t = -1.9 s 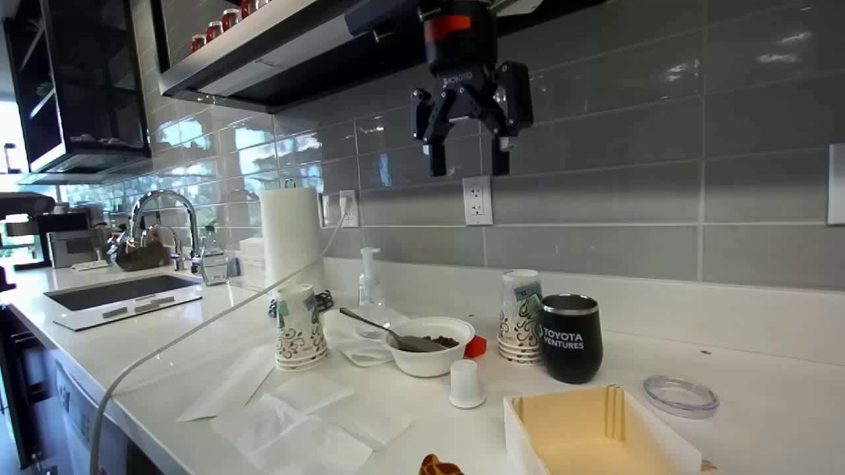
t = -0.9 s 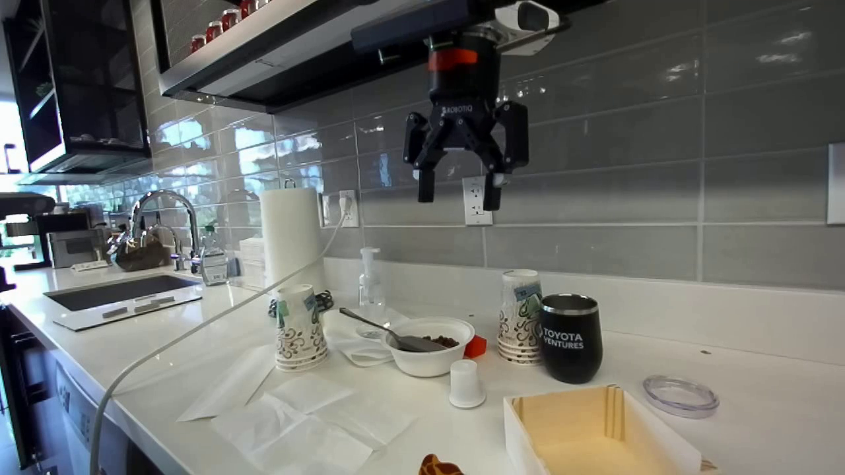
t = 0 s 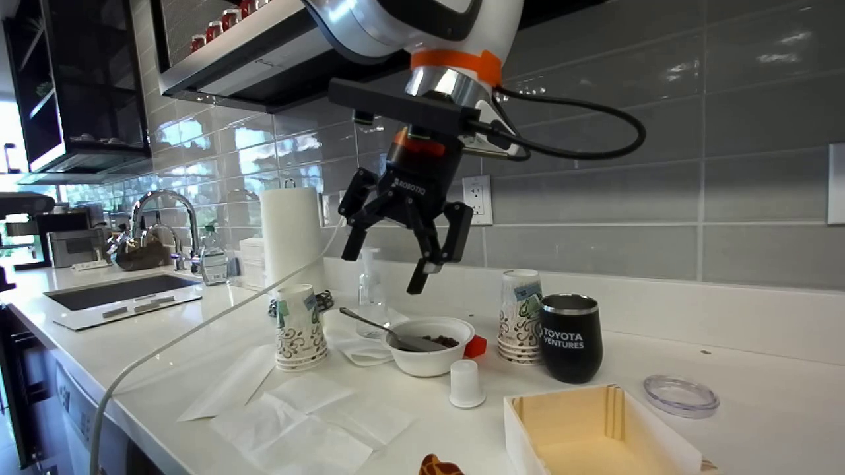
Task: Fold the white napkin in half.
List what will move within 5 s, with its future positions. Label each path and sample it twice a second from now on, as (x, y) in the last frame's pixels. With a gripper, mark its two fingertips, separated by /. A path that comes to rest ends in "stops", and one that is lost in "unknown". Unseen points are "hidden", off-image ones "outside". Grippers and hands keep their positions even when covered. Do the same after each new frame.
gripper: (412, 294)/(351, 263) (385, 330)/(335, 290) (399, 372)/(356, 329) (424, 382)/(382, 340) (420, 389)/(381, 347) (405, 410)/(369, 364) (402, 431)/(371, 380) (387, 459)/(357, 404) (369, 462)/(340, 405) (358, 463)/(334, 413) (347, 452)/(340, 436)

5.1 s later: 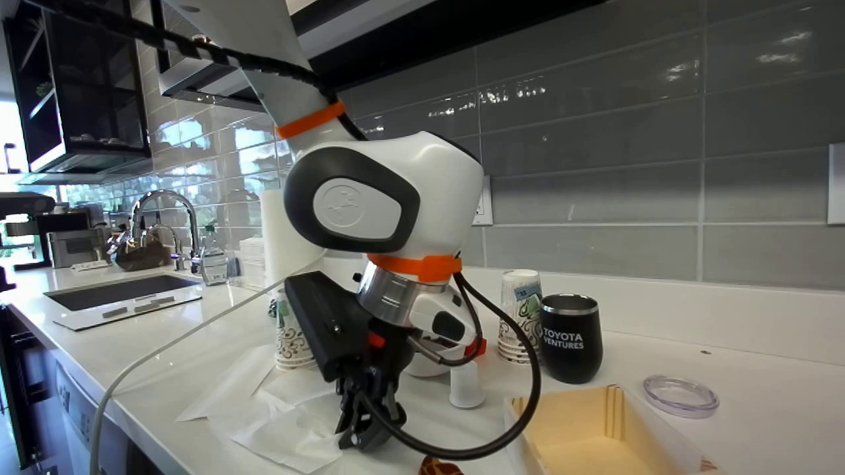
white napkin: (301, 424) (309, 415) (354, 404) (377, 398) (366, 404) (344, 415) (320, 425) (337, 423) (368, 416) (384, 394) (398, 369)
gripper: (347, 450)/(341, 438) (360, 435)/(359, 435) (412, 404)/(411, 403) (436, 381)/(436, 381) (412, 384)/(412, 384) (381, 398)/(380, 399) (363, 416)/(362, 417) (381, 411)/(381, 411) (403, 393)/(403, 393) (409, 376)/(409, 377) (434, 334)/(434, 334)

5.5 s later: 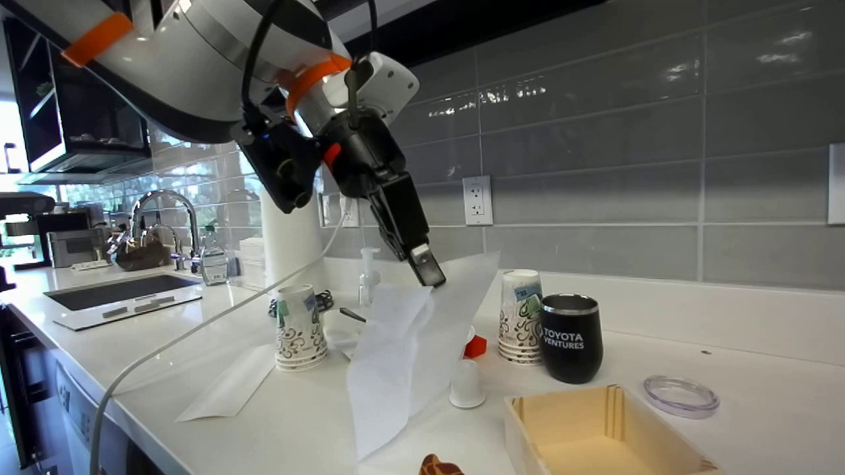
white napkin: (411, 346) (416, 350) (391, 371) (376, 382) (350, 397) (327, 420) (321, 433) stops
gripper: (439, 286)/(439, 286) (428, 251)/(428, 252) (403, 276)/(402, 277) (388, 299)/(387, 299) (366, 334)/(365, 334) (346, 379)/(346, 379) (356, 409)/(339, 400) (381, 392)/(335, 369) (397, 348)/(346, 327) (362, 344)/(308, 327) (316, 380)/(258, 357)

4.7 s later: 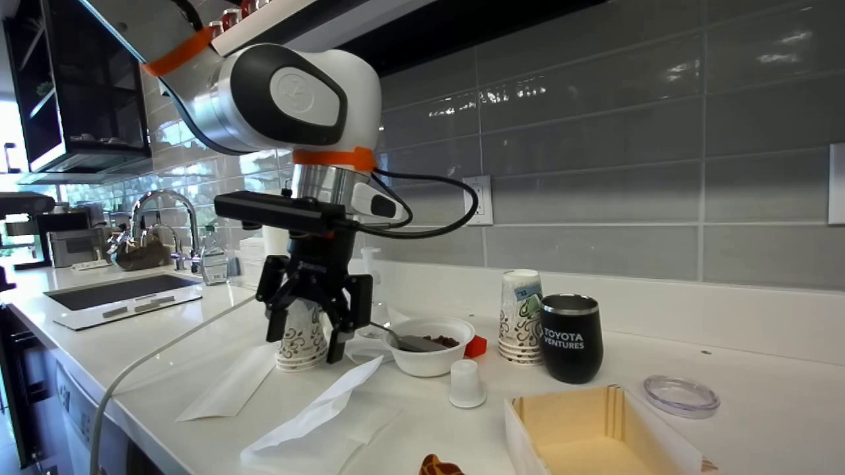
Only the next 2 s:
gripper: (334, 360)/(278, 342) (316, 391)/(257, 367) (352, 398)/(294, 378) (368, 416)/(311, 395) (373, 414)/(317, 394)

